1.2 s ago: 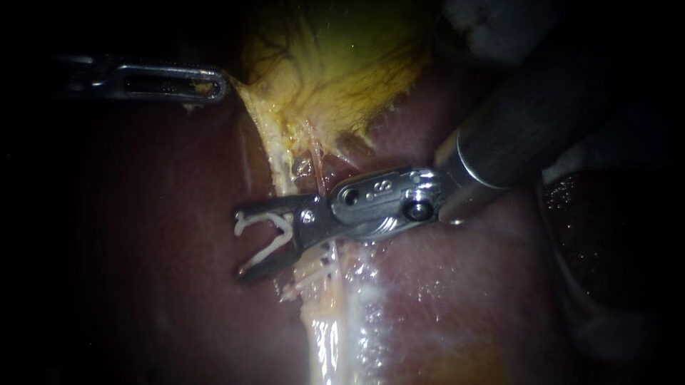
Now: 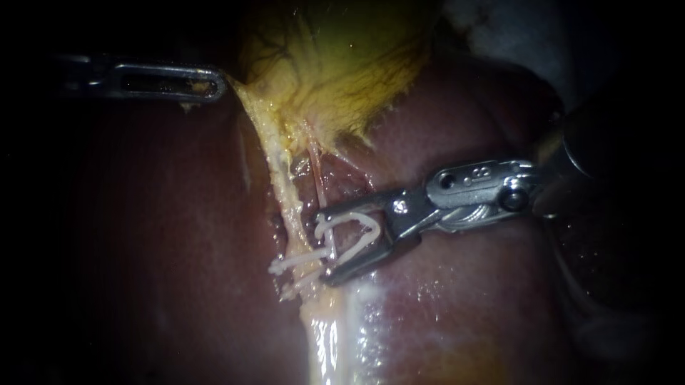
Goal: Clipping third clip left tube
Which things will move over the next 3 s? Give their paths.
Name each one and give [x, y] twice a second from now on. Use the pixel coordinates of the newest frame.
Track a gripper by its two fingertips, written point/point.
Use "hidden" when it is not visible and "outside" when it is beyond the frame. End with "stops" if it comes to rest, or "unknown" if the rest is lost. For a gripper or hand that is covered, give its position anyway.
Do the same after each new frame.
white surgical clip: [350, 237] [343, 232] [327, 231] [305, 233] [286, 221] [272, 209] [263, 211]
pale yellow duct: [298, 229] [298, 229] [297, 229] [296, 228] [291, 224] [284, 220] [280, 219]
right gripper: [311, 218]/[323, 281] [311, 214]/[317, 271] [296, 215]/[302, 266] [272, 220]/[280, 266] [250, 211]/[260, 251] [234, 203]/[242, 233] [225, 210]/[228, 224]

